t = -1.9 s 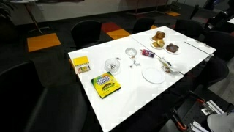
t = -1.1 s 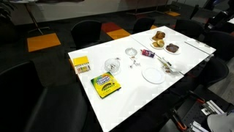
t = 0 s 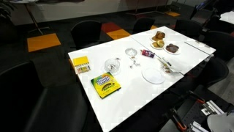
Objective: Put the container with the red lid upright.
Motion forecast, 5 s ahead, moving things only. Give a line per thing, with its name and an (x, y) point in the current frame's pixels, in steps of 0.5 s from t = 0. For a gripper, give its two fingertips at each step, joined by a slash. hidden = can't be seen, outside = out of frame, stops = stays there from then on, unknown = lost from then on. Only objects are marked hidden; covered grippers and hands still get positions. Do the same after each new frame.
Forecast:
gripper: (203, 26)/(201, 33) (206, 24)/(206, 32) (198, 22)/(202, 29) (190, 22)/(196, 29) (178, 29)/(182, 34) (165, 35)/(167, 39) (151, 39)/(153, 43) (151, 40)/(153, 44) (148, 47)/(148, 50) (148, 49)/(148, 52) (149, 50)/(148, 54)

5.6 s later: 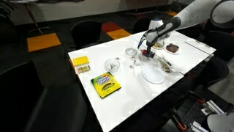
purple container with red lid: (148, 54) (143, 51) (129, 47) (121, 45) (118, 42) (116, 42) (116, 43) (117, 43) (118, 43) (118, 44) (124, 47)
clear glass lid: (131, 52) (131, 52) (126, 51) stops
gripper: (148, 53)/(147, 56) (142, 51)/(142, 54) (127, 47)/(128, 50) (118, 45)/(120, 49) (114, 41)/(117, 46) (112, 42)/(115, 46) (114, 41)/(116, 46) (115, 44)/(117, 47) (115, 44)/(118, 47) (115, 44)/(118, 47) (121, 46)/(125, 50)

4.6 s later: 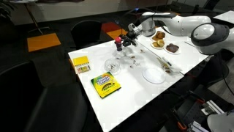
purple container with red lid: (118, 44) (126, 47) (128, 50) (127, 56) (127, 60) (127, 61) (127, 62) (128, 63) stops
gripper: (115, 44)/(118, 47) (122, 47)/(126, 50) (124, 50)/(129, 53) (123, 56)/(128, 58) (122, 61)/(128, 63) (123, 63)/(128, 65) (123, 64)/(129, 66) (123, 64)/(129, 66) (122, 63)/(131, 66) (123, 64)/(134, 65) (126, 63)/(136, 63)

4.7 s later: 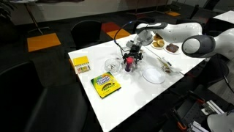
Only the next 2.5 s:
gripper: (125, 64)/(135, 64) (126, 62)/(136, 62) (124, 59)/(134, 59) (122, 56)/(131, 55) (124, 57)/(131, 56) (125, 56)/(130, 56)

